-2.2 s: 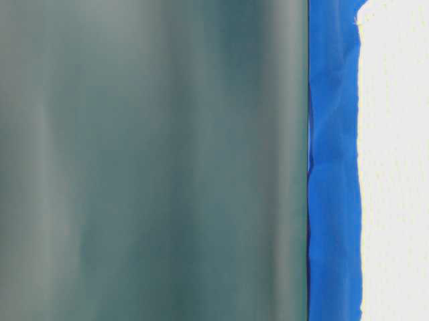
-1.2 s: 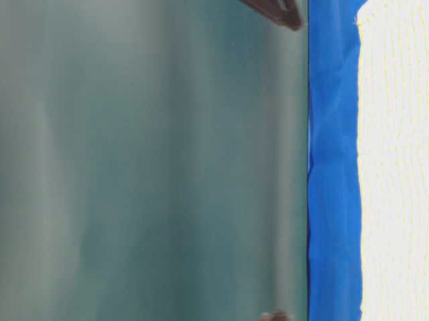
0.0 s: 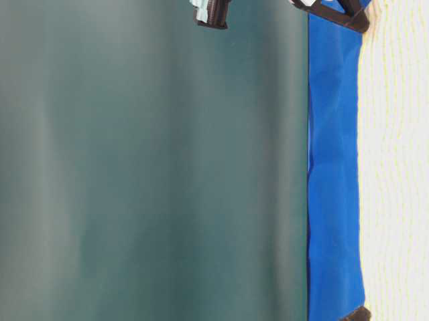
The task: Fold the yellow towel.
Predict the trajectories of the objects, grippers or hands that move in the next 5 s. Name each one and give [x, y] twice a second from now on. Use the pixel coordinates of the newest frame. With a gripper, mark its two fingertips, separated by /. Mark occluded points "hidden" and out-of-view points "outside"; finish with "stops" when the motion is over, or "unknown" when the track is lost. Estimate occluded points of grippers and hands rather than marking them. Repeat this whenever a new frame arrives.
yellow striped towel: [395, 159] [383, 166] [381, 161] [400, 159] [420, 168] [426, 170] [426, 167] [426, 167] [425, 155] [423, 136] [408, 144]
left gripper: [369, 311]/[367, 310] [319, 310]/[316, 308] outside outside outside outside outside outside outside outside outside
right gripper: [368, 28]/[365, 31] [337, 27]/[334, 31] [340, 17]/[336, 22] outside outside outside outside outside outside outside outside

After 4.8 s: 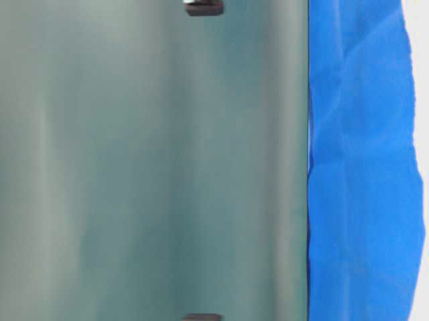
yellow striped towel: [420, 134] [390, 159] [375, 155] [359, 135] [349, 55] [339, 43] [340, 47] [364, 91] [383, 148] [384, 164] [385, 167]
left gripper: outside outside [343, 272]/[339, 268] [327, 177]/[322, 173] [302, 14]/[297, 12] [285, 0]/[280, 0] [302, 2]/[297, 1] [363, 57]/[358, 54] [404, 154]/[392, 147] [417, 192]/[388, 177] [317, 235]/[301, 222]
right gripper: outside outside [294, 43]/[291, 47] [276, 75]/[273, 78] [267, 108]/[265, 110] [263, 102]/[261, 105] [261, 104]/[259, 107] [276, 137]/[273, 140] [291, 177]/[287, 182] [304, 184]/[298, 188] [270, 146]/[264, 149]

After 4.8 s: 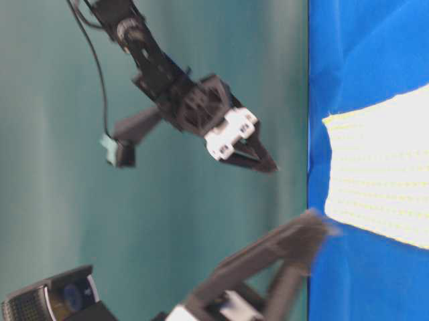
yellow striped towel: [385, 167] [385, 167] [385, 167] [385, 167] [384, 167] [380, 167] [377, 167] [376, 166] [390, 161] [402, 161] [407, 166]
left gripper: [335, 230]/[315, 213] [288, 242]/[280, 235] [293, 218]/[285, 213] [308, 199]/[300, 196] [347, 199]/[343, 196] [339, 198]/[335, 195] [331, 198]/[327, 195] [339, 207]/[336, 204] [390, 216]/[386, 212] [422, 234]/[418, 230] [428, 252]/[427, 249]
right gripper: [278, 169]/[271, 171] [258, 111]/[251, 116] [284, 119]/[277, 123] [313, 127]/[306, 131] [341, 135]/[336, 139] [336, 132]/[331, 136] [331, 129]/[327, 133] [332, 126]/[328, 130] [372, 106]/[367, 110] [410, 91]/[407, 96] [428, 86]/[428, 91]

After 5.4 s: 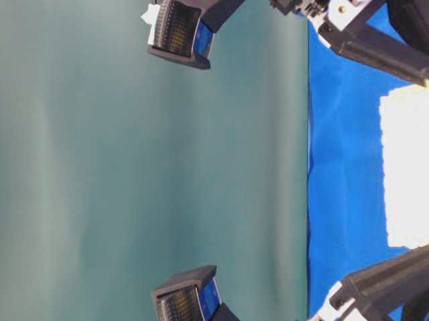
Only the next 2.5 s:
left gripper: [428, 249]/[428, 245] [418, 285]/[386, 255] outside outside outside outside
right gripper: [428, 84]/[428, 90] [362, 46]/[334, 64] [263, 4]/[255, 5] outside outside outside

